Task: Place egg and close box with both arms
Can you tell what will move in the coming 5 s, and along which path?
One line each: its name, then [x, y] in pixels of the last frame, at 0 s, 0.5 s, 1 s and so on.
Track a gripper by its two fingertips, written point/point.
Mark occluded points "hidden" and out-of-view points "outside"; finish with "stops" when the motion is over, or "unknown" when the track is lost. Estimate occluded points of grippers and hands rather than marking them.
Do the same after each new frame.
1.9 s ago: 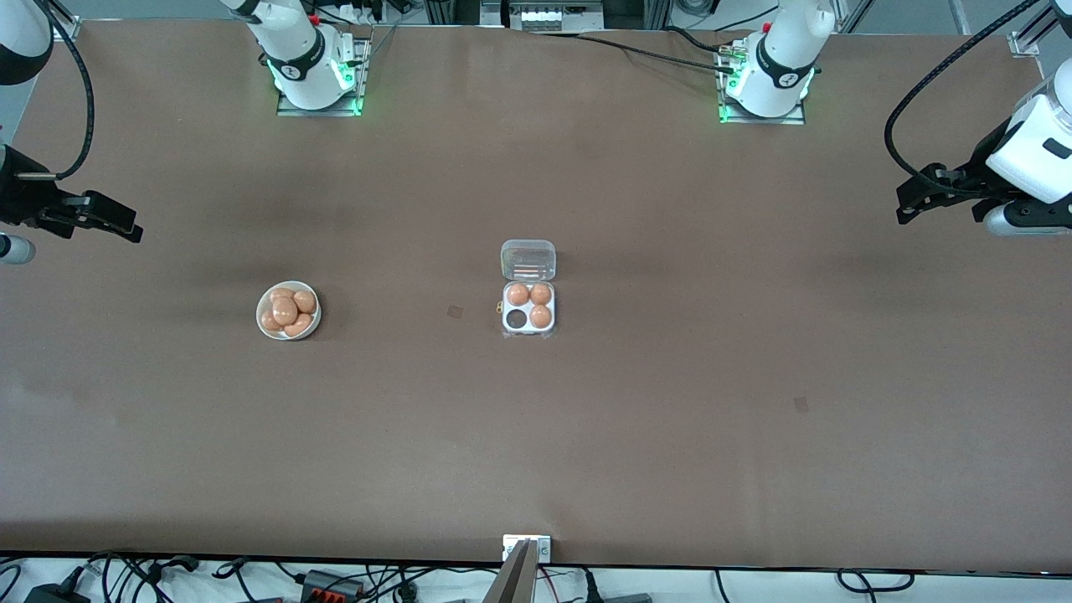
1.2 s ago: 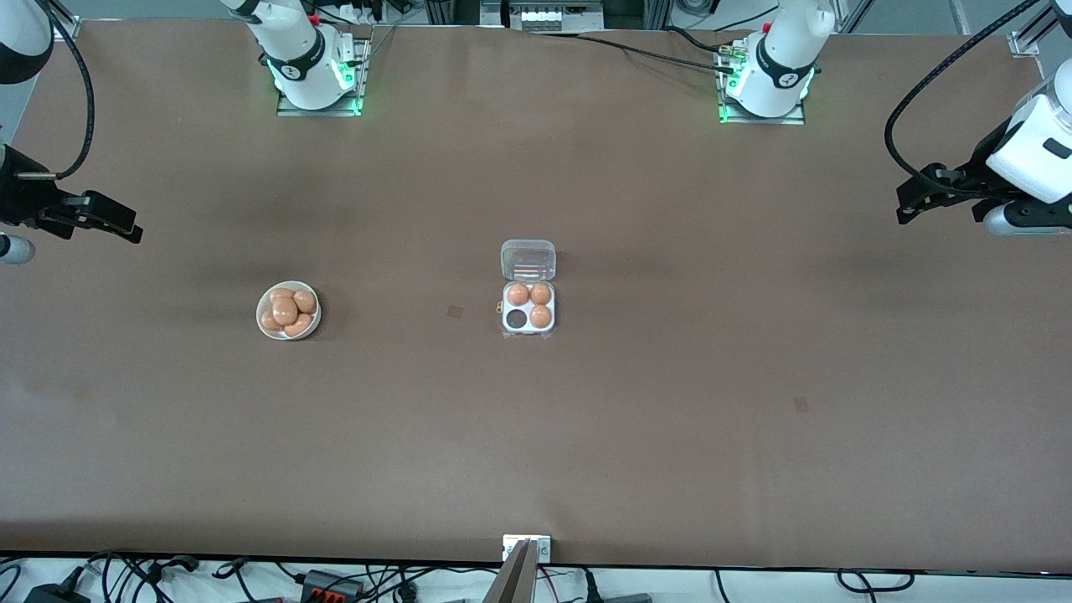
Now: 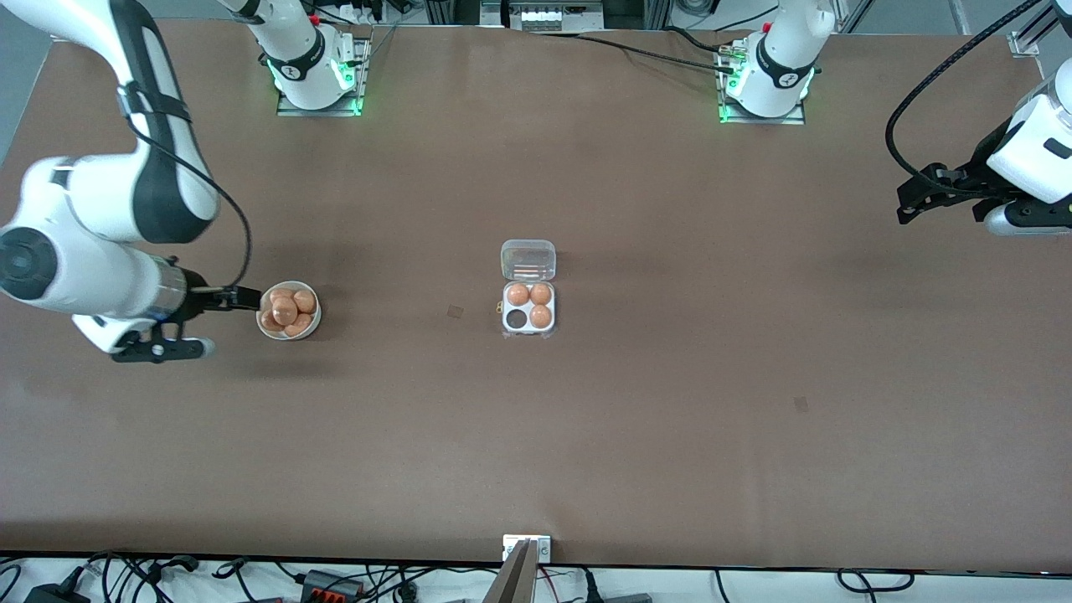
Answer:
brown egg: [285, 312] [285, 312] [285, 312] [285, 312] [285, 312] [285, 312] [292, 317] [339, 331] [393, 338] [443, 345] [490, 337]
robot's right gripper: [203, 307]/[255, 305] [253, 317]/[300, 313] [261, 314]/[306, 310] [262, 310]/[306, 306] [269, 309]/[303, 306] [276, 309]/[299, 307] [274, 312]/[297, 310] [328, 326]/[351, 320] [379, 339]/[398, 326] [437, 354]/[451, 333] [492, 347]/[497, 323]

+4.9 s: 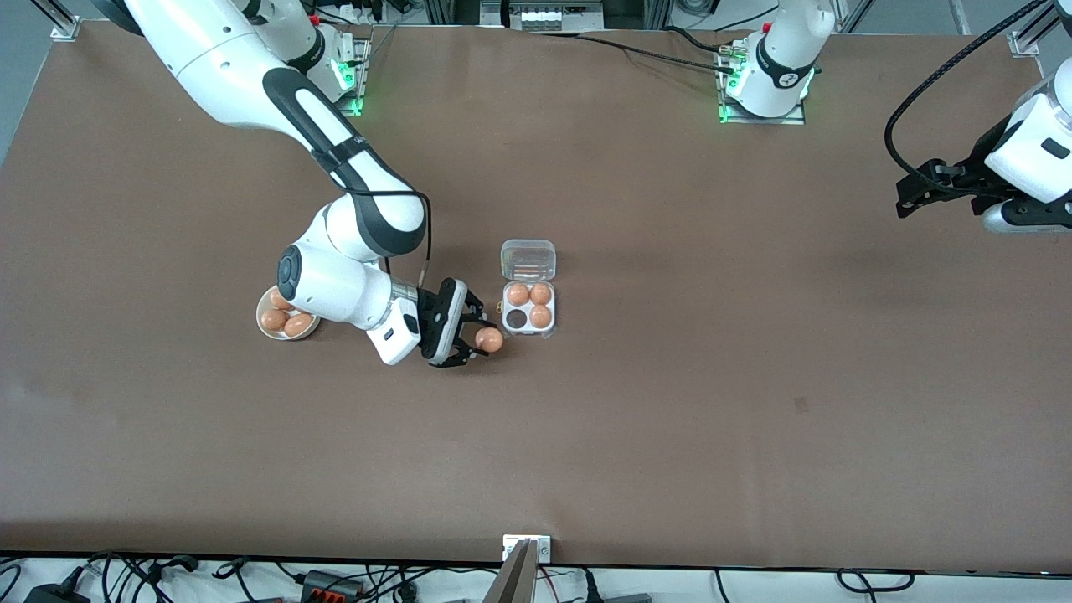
brown egg: [489, 340] [495, 323] [501, 307] [506, 311] [510, 316] stops
robot's right gripper: [484, 351]/[491, 328] [503, 317]/[505, 294] [502, 318]/[503, 295] [507, 321]/[507, 298] [510, 329]/[510, 306] [515, 326]/[515, 304] [520, 331]/[520, 309] [520, 331]/[520, 309] [514, 343]/[514, 298] [507, 353]/[513, 306] [441, 367]/[457, 324]

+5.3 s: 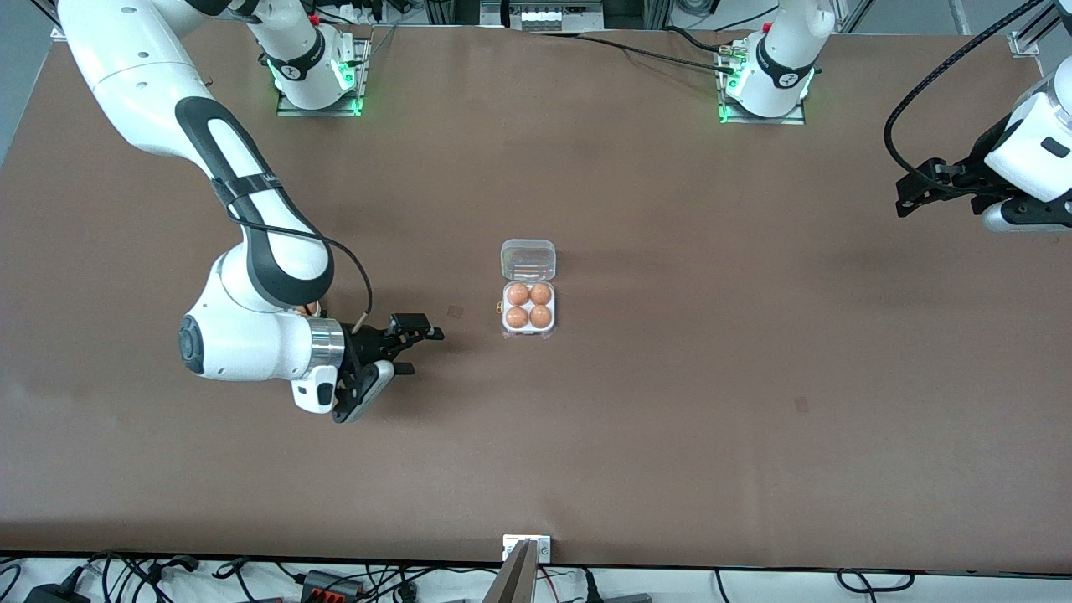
robot's left gripper: [902, 210]/[972, 208] [902, 210]/[972, 208] [902, 210]/[972, 208] [900, 209]/[970, 207] [884, 221]/[952, 221] [888, 229]/[920, 229] [868, 217]/[869, 217] [762, 191]/[763, 191] [632, 184]/[633, 184] [557, 193]/[558, 193] [533, 204]/[534, 204]
robot's right gripper: [412, 367]/[439, 335] [345, 360]/[382, 350] [270, 324]/[319, 323] [198, 317]/[253, 320] [112, 312]/[173, 324] [44, 298]/[110, 307] [35, 280]/[102, 289] [67, 253]/[129, 260] [74, 242]/[136, 248] [72, 236]/[135, 240] [63, 229]/[127, 234]

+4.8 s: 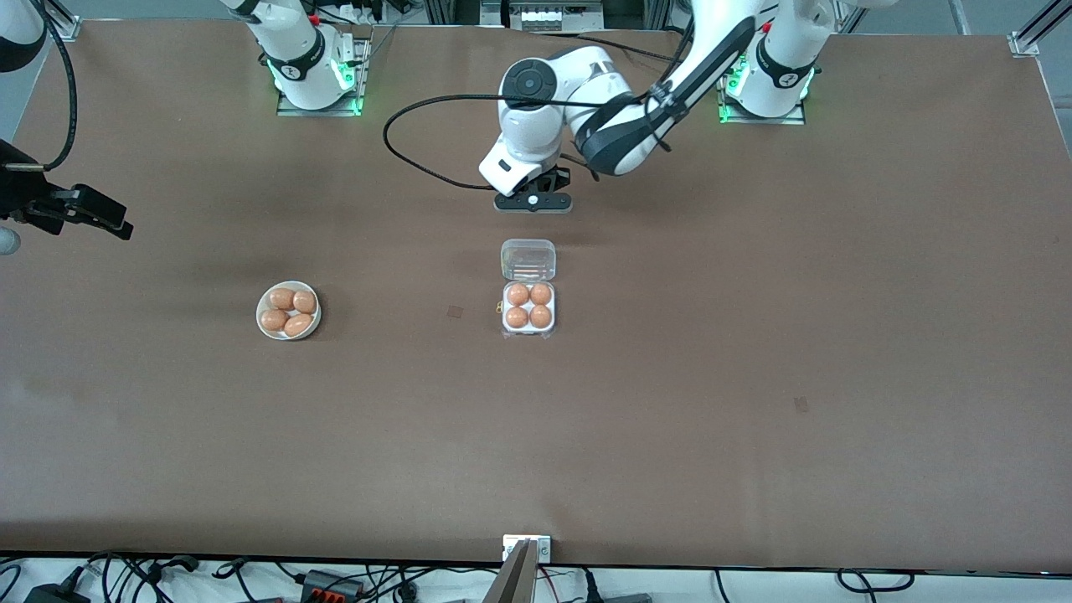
robot's left gripper: [534, 196]/[534, 196] [531, 225]/[532, 225] [534, 278]/[534, 278] [557, 263]/[557, 263] [614, 230]/[615, 230] [652, 226]/[654, 226] [692, 255]/[723, 268] [755, 277]/[819, 290] [838, 281]/[901, 283] [883, 265]/[942, 260] [883, 260]/[946, 255]

